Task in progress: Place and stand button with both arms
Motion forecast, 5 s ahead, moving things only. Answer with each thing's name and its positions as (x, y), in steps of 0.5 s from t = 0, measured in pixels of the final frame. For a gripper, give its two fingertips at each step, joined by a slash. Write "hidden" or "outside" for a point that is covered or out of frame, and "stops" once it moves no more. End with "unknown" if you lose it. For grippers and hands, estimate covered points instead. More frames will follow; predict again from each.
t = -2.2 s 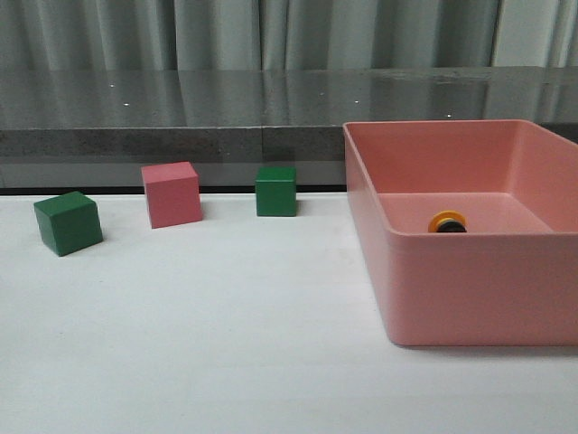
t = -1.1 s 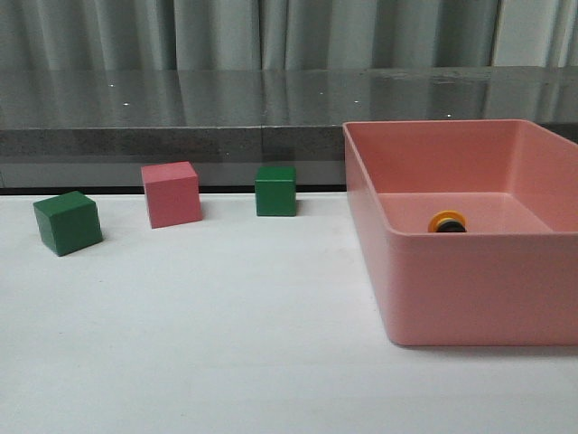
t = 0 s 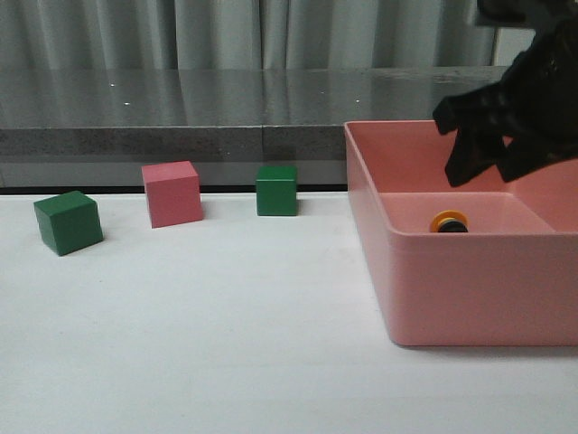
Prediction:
yellow-capped push button: (453, 238) (454, 238) (455, 240) (348, 63) (196, 144) (163, 260) (162, 286) stops
robot's right gripper: (463, 175)/(508, 173) (454, 250)/(497, 247) (454, 261)/(489, 259) (336, 85)/(368, 78) (185, 185)/(198, 155) (179, 295)/(183, 260) (175, 297)/(181, 252) (143, 147)/(164, 116) outside outside outside

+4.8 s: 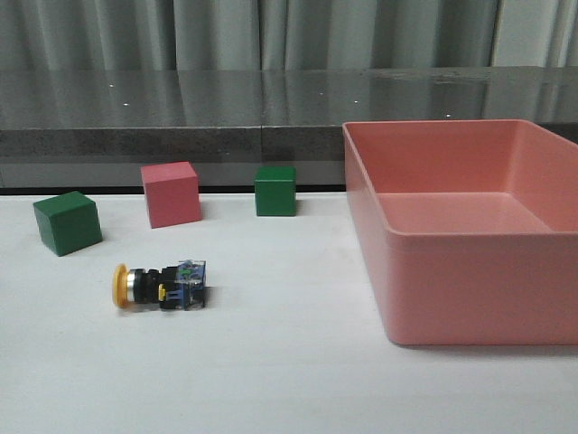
robot's left gripper: outside outside outside outside outside (75, 111)/(116, 140) (155, 157)/(154, 184) (138, 150)/(139, 163) (154, 194)/(144, 212) (166, 253)/(154, 277) (166, 291)/(155, 315)

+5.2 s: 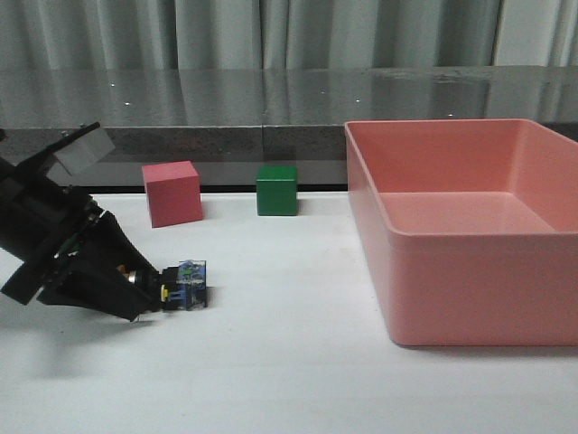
yellow-capped push button: (160, 286) (159, 289) (151, 268) (143, 246) (137, 231) (139, 244) (141, 256) (142, 264) stops
robot's left gripper: (165, 296)/(153, 320) (159, 298)/(149, 314) (115, 129)/(105, 141) (87, 159)/(77, 178) (125, 215)/(109, 236) (133, 235)/(117, 257) (146, 226)/(114, 269) (76, 169)/(54, 209) outside outside outside

